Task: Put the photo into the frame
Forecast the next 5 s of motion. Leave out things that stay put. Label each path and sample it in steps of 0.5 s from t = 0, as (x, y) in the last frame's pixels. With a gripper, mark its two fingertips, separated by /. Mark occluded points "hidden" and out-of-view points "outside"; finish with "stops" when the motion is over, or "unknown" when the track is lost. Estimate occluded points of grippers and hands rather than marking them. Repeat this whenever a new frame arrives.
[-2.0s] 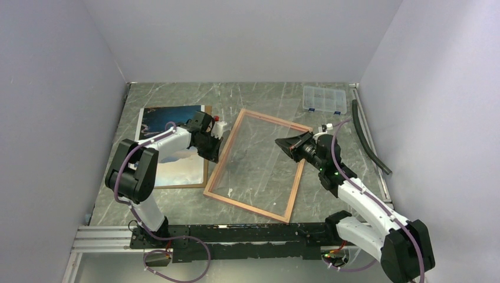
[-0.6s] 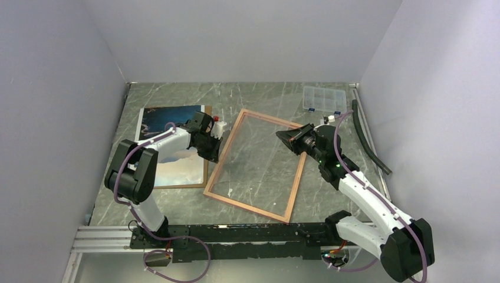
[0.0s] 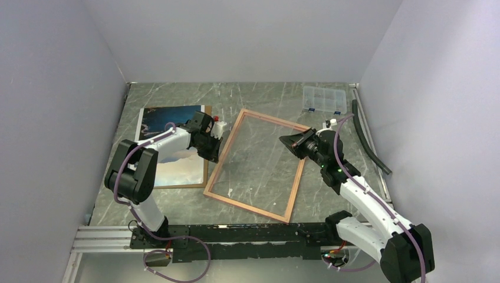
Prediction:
robot's right gripper: (281, 138)/(281, 138) (282, 137)/(282, 138) (284, 142)/(284, 142) (286, 147)/(286, 147) (283, 148)/(283, 148) (283, 149)/(283, 149) (287, 160)/(287, 160) (288, 161)/(288, 161) (288, 162)/(288, 162) (287, 155)/(287, 155) (285, 151)/(285, 151)

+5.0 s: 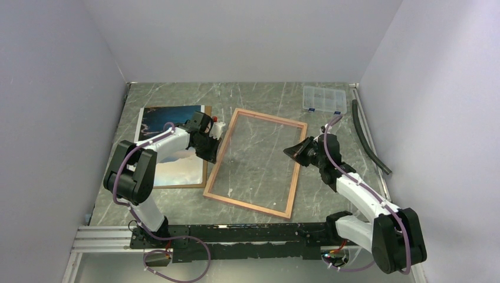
robot's left gripper: (216, 163)/(216, 163) (215, 163)/(215, 163) (215, 163)/(215, 163) (215, 163)/(215, 163) (215, 163)/(215, 163) (214, 165)/(214, 165) (206, 166)/(206, 166) (214, 171)/(214, 171) (204, 154)/(209, 156) (118, 136)/(137, 136) (117, 164)/(131, 164)
robot's right gripper: (285, 150)/(285, 150) (286, 153)/(286, 153) (285, 150)/(289, 152) (283, 149)/(297, 154) (278, 148)/(293, 153) (288, 142)/(308, 149) (287, 151)/(305, 160) (284, 146)/(300, 156) (287, 132)/(304, 142) (207, 136)/(227, 139) (192, 155)/(213, 157)

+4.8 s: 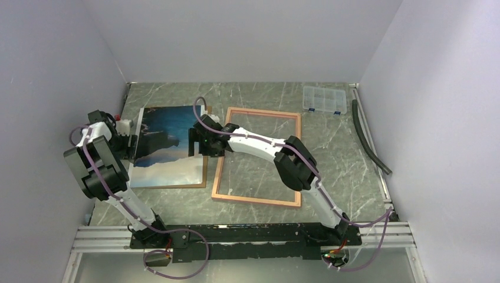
seascape photo: (170, 145) (170, 145) (171, 145) (172, 145) (173, 145) (174, 146) (176, 146) (177, 147) (177, 148) stops
robot's left gripper: (117, 162)/(134, 162) (123, 163)/(131, 163) (129, 162)/(134, 162) (129, 161)/(134, 162) (131, 161)/(134, 162) (132, 161)/(135, 162) (136, 162)/(138, 163) stops
robot's right gripper: (191, 154)/(211, 155) (194, 158)/(214, 160) (189, 160)/(209, 163) (188, 161)/(207, 165) (188, 163)/(207, 167) (188, 168)/(208, 170) (192, 169)/(212, 171) (191, 171)/(212, 173) (191, 173)/(211, 176) (187, 173)/(207, 177) (183, 169)/(199, 176)

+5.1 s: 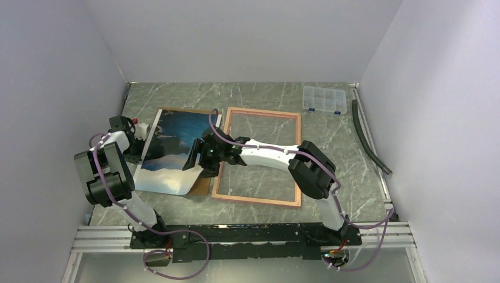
robot's left gripper: (137, 163)/(138, 163) (137, 163)/(138, 163) (138, 163)/(139, 163) (137, 163)/(138, 164) (136, 165)/(137, 165) (136, 166)/(137, 166) (137, 167)/(137, 167) (136, 167)/(137, 167) (136, 168)/(136, 169) (136, 169)/(136, 169) (120, 158)/(133, 159)
robot's right gripper: (184, 169)/(199, 176) (193, 177)/(207, 186) (189, 177)/(206, 187) (186, 184)/(204, 193) (193, 185)/(212, 193) (189, 187)/(209, 191) (187, 190)/(207, 198) (185, 189)/(202, 195) (187, 184)/(203, 190) (185, 177)/(196, 182) (192, 172)/(192, 172)

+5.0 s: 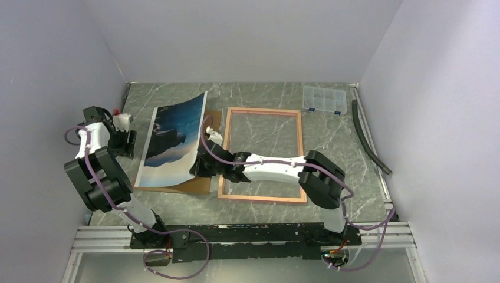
seascape photo: (173, 144) (219, 101) (224, 110) (199, 150) (214, 160) (241, 164) (248, 160) (256, 156) (265, 154) stops
robot's left gripper: (118, 156)/(133, 158) (118, 155)/(138, 156) (121, 158)/(141, 158) (123, 158)/(142, 159) stops
robot's right gripper: (191, 170)/(191, 170) (211, 126)/(211, 126) (216, 169)/(216, 169) (221, 180)/(221, 180) (234, 196)/(235, 196) (251, 203)/(251, 203) (232, 190)/(232, 190) (239, 189)/(239, 189) (239, 181)/(239, 181) (244, 182)/(244, 182) (245, 180)/(245, 180)

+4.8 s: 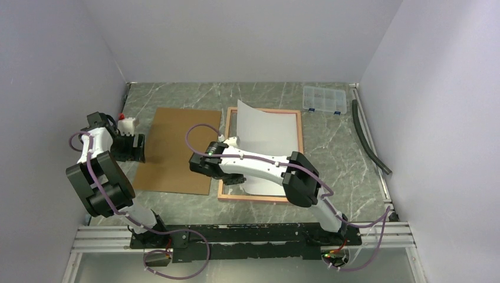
brown backing board: (180, 150) (180, 150) (180, 150) (180, 150) (180, 150) (180, 150) (178, 148) (173, 146) (168, 140) (172, 135) (179, 140)
robot's left gripper: (126, 160)/(145, 161) (126, 160)/(145, 161) (126, 160)/(145, 161) (122, 156)/(142, 157) (115, 160)/(130, 160) (125, 159)/(135, 160) (134, 157)/(138, 158) (134, 157)/(137, 157) (134, 154)/(137, 155) (147, 160)/(149, 160) (148, 161)/(153, 162)
robot's right gripper: (245, 180)/(245, 180) (242, 180)/(246, 179) (232, 182)/(252, 179) (209, 176)/(233, 173) (193, 171)/(215, 170) (195, 166)/(217, 167) (189, 160)/(209, 165) (184, 159)/(202, 166) (160, 146)/(171, 152) (155, 147)/(164, 152) (175, 150)/(183, 153)

